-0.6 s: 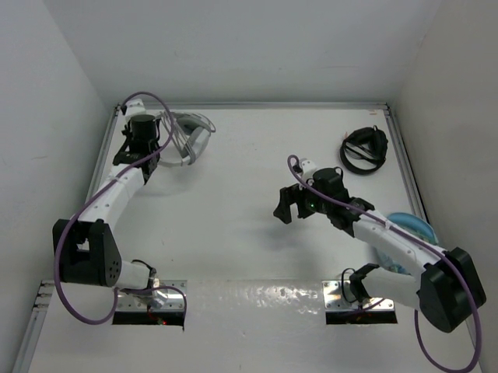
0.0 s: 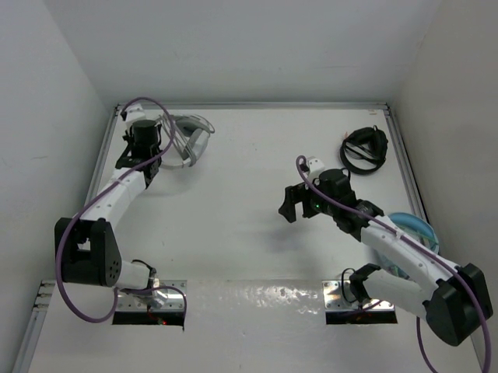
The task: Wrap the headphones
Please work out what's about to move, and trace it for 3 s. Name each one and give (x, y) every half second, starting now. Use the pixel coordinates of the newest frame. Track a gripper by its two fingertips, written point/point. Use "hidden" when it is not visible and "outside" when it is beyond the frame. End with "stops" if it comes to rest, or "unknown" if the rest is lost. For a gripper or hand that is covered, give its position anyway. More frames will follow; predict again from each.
white and gray headphones: (183, 140) (186, 145) (183, 143) (174, 140) (165, 138) stops
robot's left gripper: (142, 145)/(143, 145) (146, 149)/(148, 149) (148, 149)/(149, 148) (141, 144)/(143, 143) (132, 137)/(147, 129) (100, 132)/(125, 124) (113, 188)/(140, 185)
robot's right gripper: (280, 209)/(302, 199) (283, 211)/(305, 202) (285, 213)/(308, 204) (286, 210)/(309, 201) (287, 211)/(310, 202) (301, 206)/(327, 200) (308, 212)/(335, 206)

